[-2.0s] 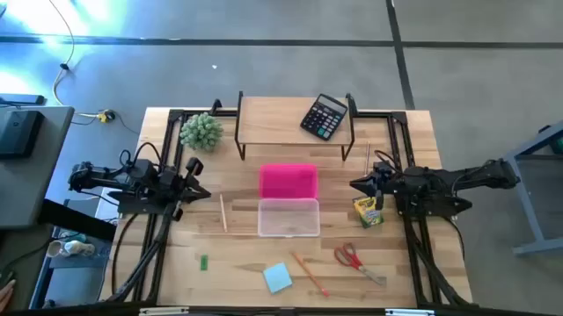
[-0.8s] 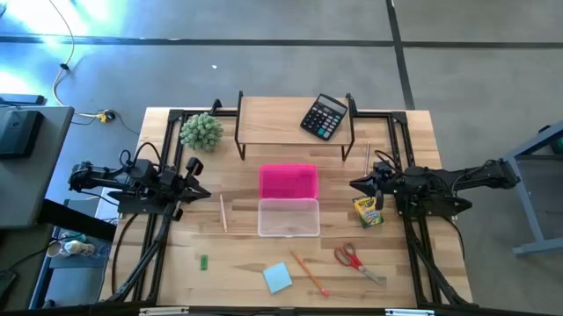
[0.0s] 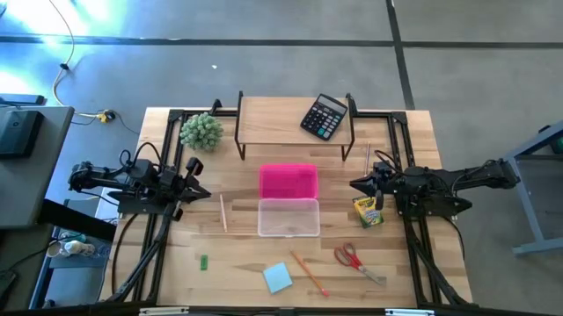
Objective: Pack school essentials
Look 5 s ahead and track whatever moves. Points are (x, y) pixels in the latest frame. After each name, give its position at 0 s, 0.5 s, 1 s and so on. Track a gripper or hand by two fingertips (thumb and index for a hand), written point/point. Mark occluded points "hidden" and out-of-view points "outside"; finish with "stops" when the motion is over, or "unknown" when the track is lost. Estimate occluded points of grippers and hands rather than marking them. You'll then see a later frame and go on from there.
human hand on the left: outside outside outside outside outside outside outside outside outside (308, 303)/(310, 269) (276, 293)/(275, 260)

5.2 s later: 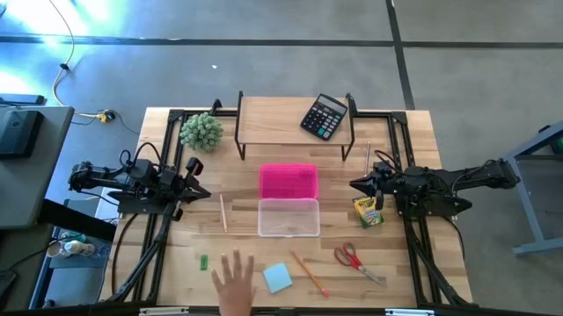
human hand on the right: outside outside outside outside outside (451, 64)/(442, 69) (475, 127)/(464, 132) (498, 231)/(486, 233) outside outside outside
robot's right gripper: (349, 184)/(349, 184) (349, 184)/(349, 183) (350, 183)/(350, 180) (360, 167)/(361, 162) (371, 157)/(376, 155) (365, 170)/(372, 169) (363, 174)/(371, 174) (363, 175)/(372, 175) (361, 174)/(370, 174) stops

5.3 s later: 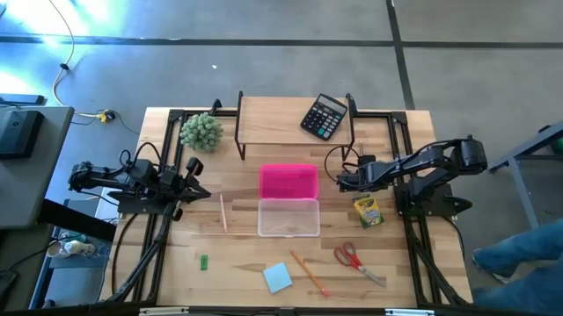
gray pencil with pink eraser: (363, 162) (367, 162) (372, 154) (371, 140) (356, 139) (326, 163) (309, 185) (300, 206) (291, 226) stops
robot's left gripper: (211, 196)/(210, 196) (211, 196)/(210, 196) (211, 196)/(210, 196) (211, 195)/(211, 196) (211, 195)/(211, 196) (210, 197)/(210, 197) (210, 197)/(210, 197) (210, 197)/(210, 197) (210, 197)/(210, 197) (210, 197)/(210, 197) (217, 181)/(215, 186)
robot's right gripper: (365, 177)/(366, 177) (368, 177)/(369, 177) (373, 168)/(374, 168) (373, 155)/(374, 155) (358, 147)/(359, 147) (331, 165)/(331, 165) (311, 209)/(311, 209) (305, 220)/(305, 219) (306, 224)/(307, 223) (304, 222)/(306, 216) (306, 207)/(310, 199)

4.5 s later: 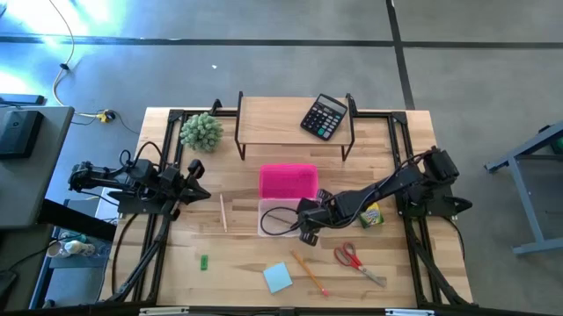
robot's left gripper: (210, 197)/(210, 197) (217, 181)/(215, 186) (219, 161)/(219, 166) (227, 159)/(228, 164) (228, 188)/(232, 192) (226, 211)/(231, 214) (222, 217)/(227, 220) (220, 219)/(226, 221) (220, 222)/(222, 223) (221, 223)/(222, 224) (228, 216)/(228, 216)
robot's right gripper: (304, 222)/(306, 216) (306, 207)/(310, 199) (320, 184)/(325, 176) (326, 184)/(331, 176) stops

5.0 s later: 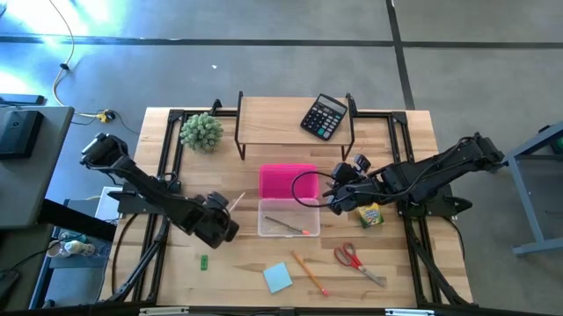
white pen: (231, 209) (259, 204) (271, 209) (279, 216) (284, 218) stops
robot's left gripper: (228, 216)/(228, 216) (255, 209)/(255, 209) (267, 214)/(267, 215) (274, 220)/(274, 220) (276, 217)/(277, 223) (275, 215)/(275, 224) (272, 240)/(270, 250) (255, 244)/(254, 254) stops
robot's right gripper: (327, 183)/(332, 176) (327, 183)/(332, 176) (327, 184)/(332, 177) (327, 185)/(332, 178) (327, 188)/(333, 181) (330, 207)/(335, 199) (336, 219)/(340, 212) (347, 241)/(352, 233) (351, 255)/(356, 247) (345, 260)/(354, 250) (343, 259)/(350, 249)

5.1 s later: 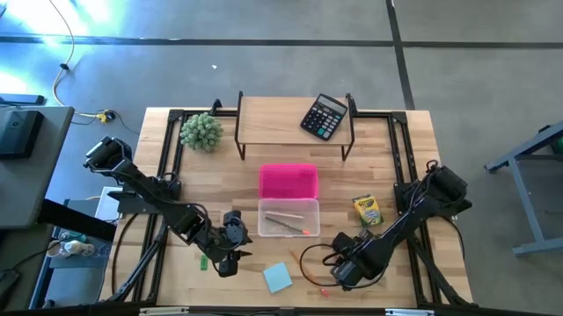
red-handled scissors: (357, 263) (357, 263) (357, 263) hidden hidden hidden (304, 246) (292, 222) stops
robot's left gripper: (252, 244)/(252, 254) (252, 244)/(252, 254) (252, 244)/(252, 254) (252, 244)/(251, 254) (252, 244)/(251, 254) (251, 245)/(251, 256) (246, 244)/(246, 254) (246, 244)/(245, 254) (245, 246)/(244, 256) (245, 246)/(244, 257) (241, 252)/(240, 262)
robot's right gripper: (342, 259)/(350, 250) (344, 260)/(350, 252) (346, 257)/(348, 254) (345, 255)/(347, 253) (337, 262)/(339, 260) (326, 265)/(328, 262) (297, 246)/(299, 242) (275, 214)/(277, 211) (276, 212)/(277, 209) (277, 215)/(279, 210) (278, 213)/(282, 202)

